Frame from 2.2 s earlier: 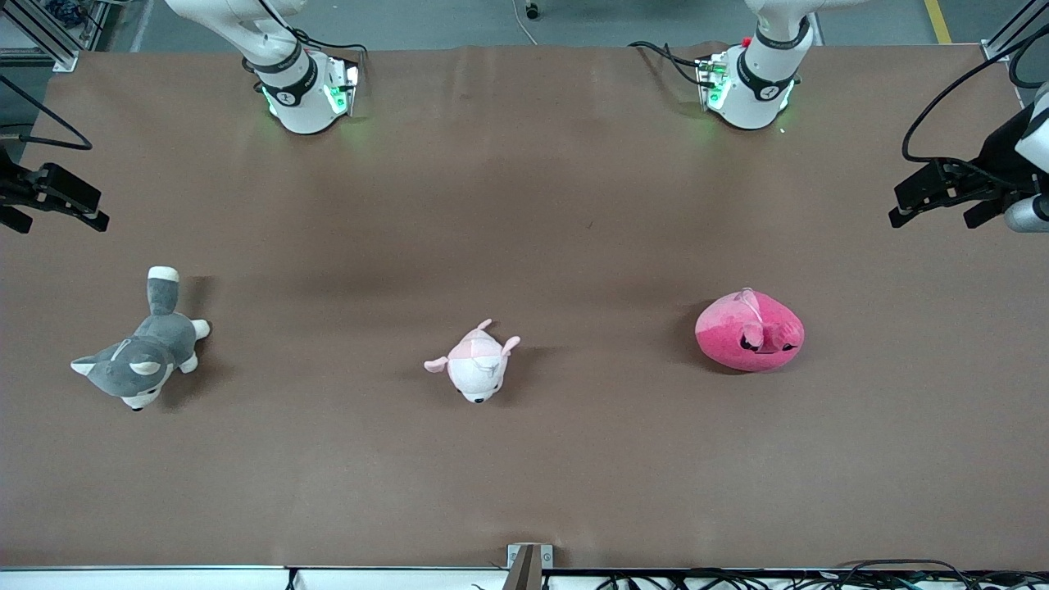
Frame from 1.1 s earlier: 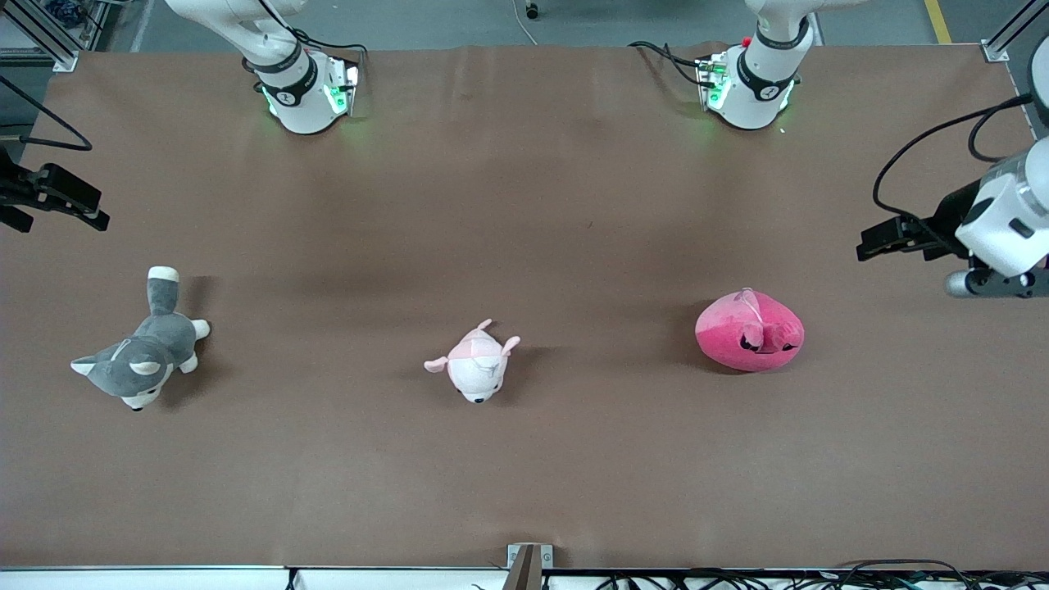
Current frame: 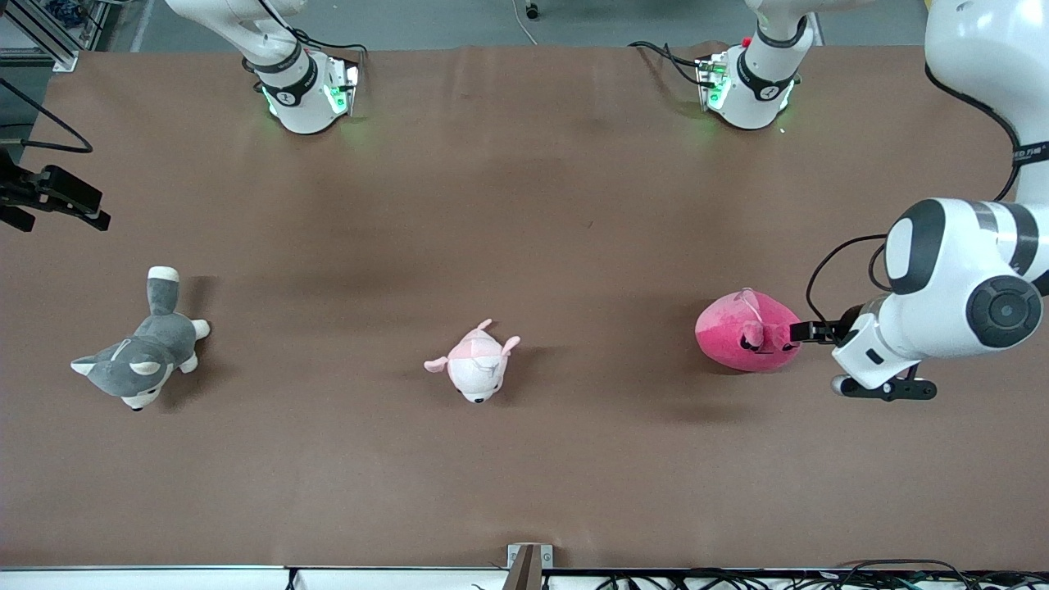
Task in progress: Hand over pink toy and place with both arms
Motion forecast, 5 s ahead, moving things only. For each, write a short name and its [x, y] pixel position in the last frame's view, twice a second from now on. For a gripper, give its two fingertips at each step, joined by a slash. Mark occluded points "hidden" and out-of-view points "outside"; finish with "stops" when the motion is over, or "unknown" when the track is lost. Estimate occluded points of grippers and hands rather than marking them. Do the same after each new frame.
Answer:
round pink plush toy: [749, 331] [749, 331] [751, 331] [750, 331] [721, 335] [638, 313] [561, 286] [497, 266] [458, 252] [445, 246] [443, 246]
robot's left gripper: [798, 337]/[851, 338] [769, 339]/[820, 336] [775, 339]/[815, 337] [785, 338]/[792, 337] [760, 335]/[765, 335] [660, 303]/[665, 302] [579, 263]/[585, 262] [493, 235]/[498, 235] [454, 220]/[460, 221] [442, 215]/[448, 215] [441, 215]/[446, 215]
robot's right gripper: [34, 225]/[105, 224] [33, 226]/[104, 225] [30, 226]/[101, 225] [27, 226]/[99, 226] [14, 224]/[87, 226] [16, 224]/[88, 226] [17, 225]/[89, 226] [42, 228]/[113, 226] [172, 250]/[214, 239] [288, 258]/[327, 247] [354, 246]/[394, 236]

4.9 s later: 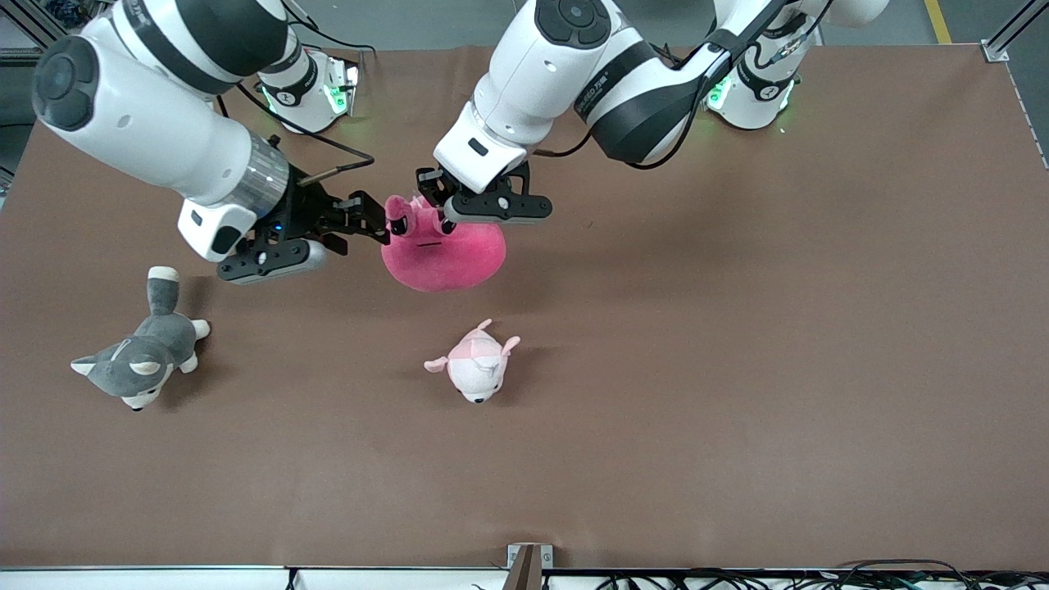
round pink plush toy: [443, 246] [444, 246] [442, 244] [440, 244] [440, 246] [429, 252] [384, 274] [340, 296] [315, 321] [340, 354] [331, 356]
robot's left gripper: [441, 215]/[446, 215] [440, 215]/[446, 215] [440, 215]/[446, 215] [439, 214]/[444, 214] [436, 218]/[442, 218] [436, 218]/[441, 218] [424, 214]/[447, 215] [459, 186]/[522, 190] [629, 165]/[698, 171] [767, 189]/[836, 198] [874, 216]/[944, 219]
robot's right gripper: [347, 248]/[387, 238] [360, 235]/[400, 225] [372, 227]/[410, 217] [374, 215]/[411, 205] [388, 206]/[399, 203] [390, 204]/[394, 203] [371, 210]/[375, 209] [334, 231]/[337, 230] [291, 296]/[295, 295] [291, 325]/[294, 323] [283, 328]/[286, 327]

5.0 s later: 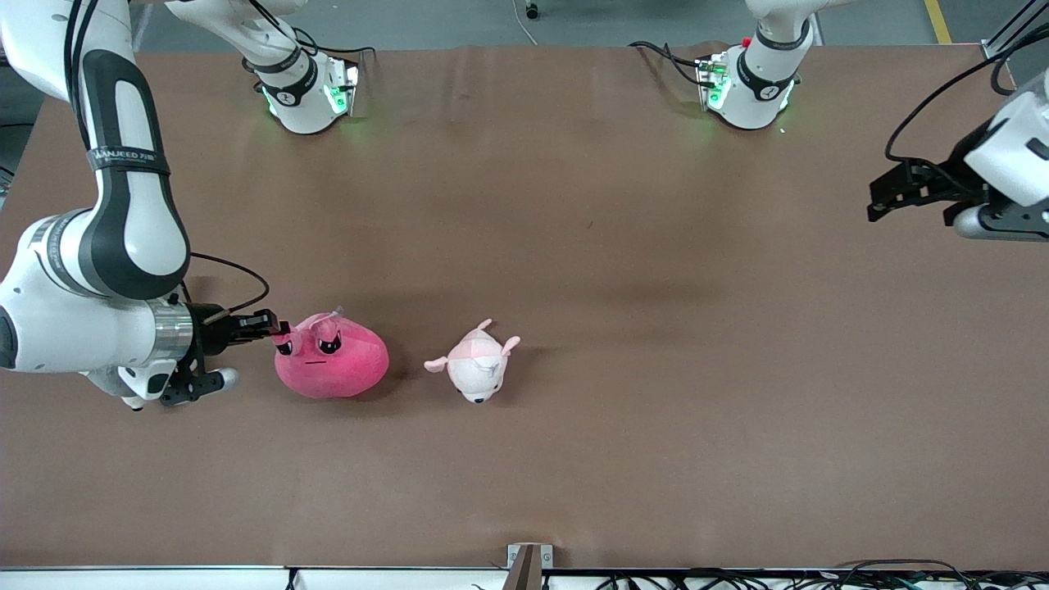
round pink plush toy: [331, 356] [312, 356] [304, 357] [309, 357] [308, 360] [305, 364] stops
robot's left gripper: [873, 216]/[943, 219] [899, 223]/[968, 223] [928, 240]/[999, 238] [941, 246]/[1013, 243] [956, 247]/[1027, 242] [955, 248]/[1026, 242] [941, 248]/[1013, 244] [940, 248]/[1012, 244] [929, 248]/[1003, 245] [932, 247]/[1002, 244] [938, 247]/[1008, 243]
robot's right gripper: [283, 328]/[286, 327] [279, 331]/[282, 329] [276, 332]/[279, 331] [277, 332]/[280, 331] [274, 335]/[279, 332] [200, 339]/[247, 334] [91, 295]/[158, 292] [51, 250]/[123, 247] [68, 252]/[136, 249] [57, 259]/[127, 256] [34, 257]/[104, 258]

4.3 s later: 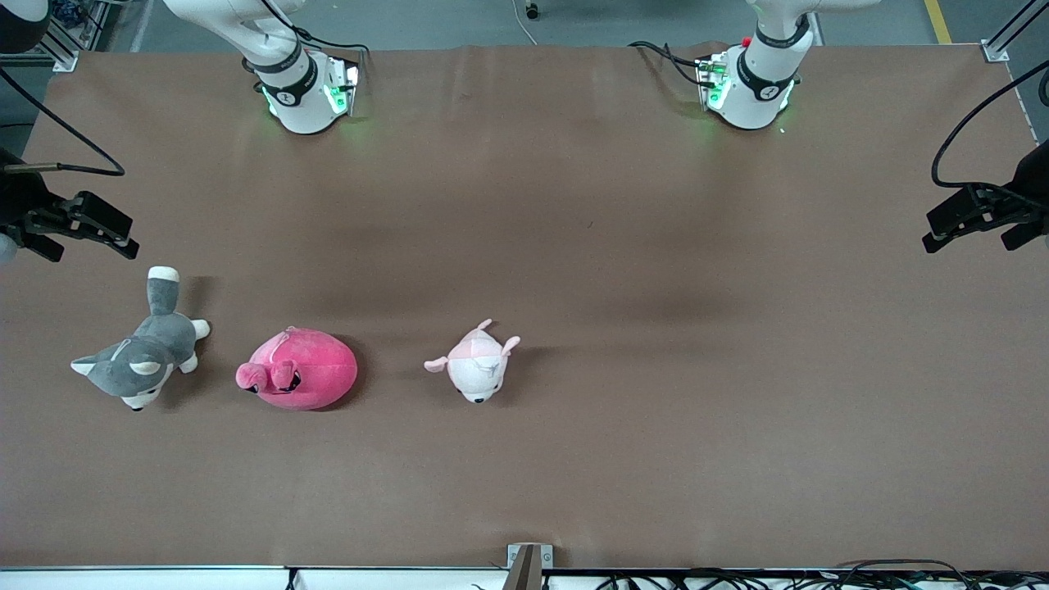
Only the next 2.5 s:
robot's right gripper: [62, 256]/[132, 253] [45, 258]/[115, 257] [46, 251]/[115, 251] [58, 235]/[127, 232] [51, 216]/[120, 213] [48, 211]/[118, 209]

